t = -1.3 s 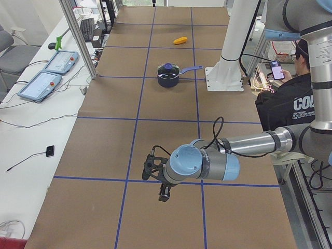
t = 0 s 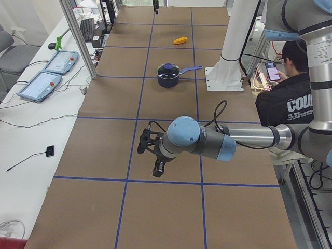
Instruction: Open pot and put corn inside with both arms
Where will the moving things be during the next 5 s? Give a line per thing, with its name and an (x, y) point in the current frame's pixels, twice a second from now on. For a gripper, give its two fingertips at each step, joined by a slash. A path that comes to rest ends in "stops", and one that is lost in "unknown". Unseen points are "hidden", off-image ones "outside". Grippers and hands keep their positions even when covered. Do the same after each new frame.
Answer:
robot's left gripper: (155, 172)/(161, 152) (155, 145)/(161, 127) (153, 125)/(158, 109) (152, 111)/(155, 96) (151, 104)/(154, 90) (151, 104)/(154, 89) (151, 104)/(154, 89) (151, 104)/(154, 90) (151, 103)/(154, 88) (152, 86)/(153, 73) (163, 70)/(164, 60)
robot's right gripper: (158, 14)/(156, 12) (164, 25)/(160, 22) (171, 34)/(167, 30) (177, 39)/(172, 35) (181, 42)/(177, 37) (184, 42)/(179, 39) (183, 43)/(180, 40) (182, 43)/(180, 41) (181, 43)/(179, 41) (176, 40)/(174, 38) (171, 39)/(170, 37)

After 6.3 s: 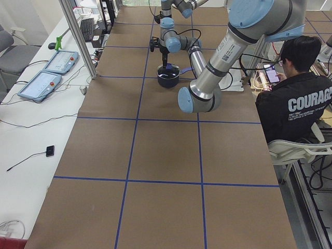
glass lid with blue knob: (168, 70) (168, 70) (168, 70) (168, 70) (168, 70) (168, 70) (169, 71) (170, 72) (171, 73) (169, 83) (167, 99)
yellow corn cob: hidden hidden hidden (166, 37) (166, 37) (166, 37) (166, 37) (166, 37) (166, 37) (165, 41) (165, 48)
robot's left gripper: (164, 68)/(164, 60) (164, 68)/(164, 59) (165, 69)/(166, 60) (168, 70)/(168, 62) (168, 71)/(169, 63) (169, 72)/(169, 65) (169, 73)/(169, 67) (169, 71)/(170, 65) (171, 71)/(172, 64) (170, 84)/(172, 78) (164, 103)/(167, 96)
robot's right gripper: (170, 39)/(168, 37) (170, 39)/(168, 37) (170, 39)/(168, 37) (170, 39)/(168, 37) (170, 39)/(168, 37) (170, 39)/(168, 37) (170, 39)/(168, 37) (170, 39)/(168, 37) (170, 40)/(168, 38) (167, 44)/(166, 41) (168, 53)/(167, 51)

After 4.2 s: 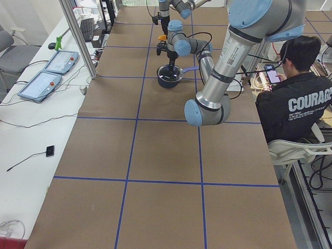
glass lid with blue knob: (171, 73) (168, 89) (166, 104) (164, 119) (161, 134) (162, 137) (162, 137) (162, 138) stops
yellow corn cob: (165, 37) (164, 43) (165, 51) (167, 58) (168, 66) (167, 68) (167, 74) (169, 78) stops
robot's left gripper: (171, 74)/(172, 68) (168, 91)/(170, 84) (162, 110)/(166, 102) (160, 127)/(164, 120) (160, 136)/(165, 128) (161, 139)/(165, 131) (161, 139)/(165, 131) (161, 140)/(166, 132) stops
robot's right gripper: (168, 40)/(167, 38) (168, 47)/(166, 45) (169, 57)/(168, 54) (172, 64)/(171, 62) (170, 70)/(169, 67) (168, 72)/(167, 69) (165, 74)/(164, 70) (163, 66)/(161, 60) (156, 43)/(154, 38) (152, 26)/(151, 22) (155, 20)/(154, 17)

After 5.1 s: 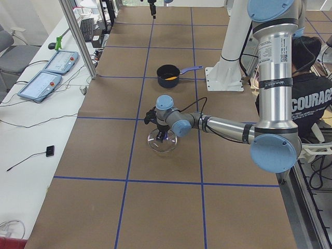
robot's left gripper: (161, 142)/(165, 134) (159, 141)/(164, 133) (159, 142)/(164, 133) (158, 141)/(164, 130) (156, 135)/(162, 122) (150, 144)/(155, 129) (152, 173)/(157, 155) (156, 190)/(160, 171) (159, 197)/(162, 176) (161, 199)/(163, 178) (153, 184)/(157, 163)
robot's right gripper: (156, 19)/(154, 16) (156, 18)/(154, 15) (156, 18)/(154, 15) (156, 18)/(154, 15) (156, 19)/(154, 16) (153, 17)/(152, 14) (152, 13)/(152, 10) (155, 9)/(156, 6) (156, 7)/(157, 3) stops

